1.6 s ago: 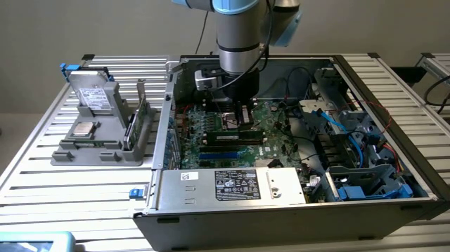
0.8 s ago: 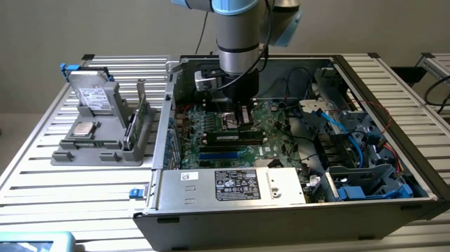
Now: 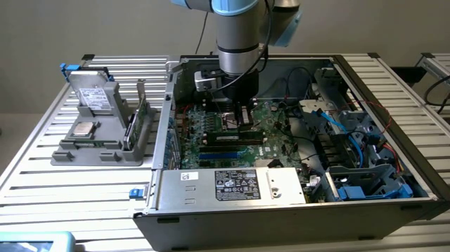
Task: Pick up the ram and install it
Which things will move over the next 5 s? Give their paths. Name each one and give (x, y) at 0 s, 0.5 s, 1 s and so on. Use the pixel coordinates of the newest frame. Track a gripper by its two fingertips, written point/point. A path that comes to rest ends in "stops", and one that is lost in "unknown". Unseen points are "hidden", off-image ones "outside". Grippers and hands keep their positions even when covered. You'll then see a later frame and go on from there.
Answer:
gripper: (242, 136)/(242, 137) (242, 135)/(243, 138) (243, 132)/(244, 137) (246, 130)/(247, 135) (249, 128)/(250, 133) (250, 128)/(252, 133) (250, 128)/(252, 133) (250, 128)/(252, 133) (251, 130)/(251, 130) stops

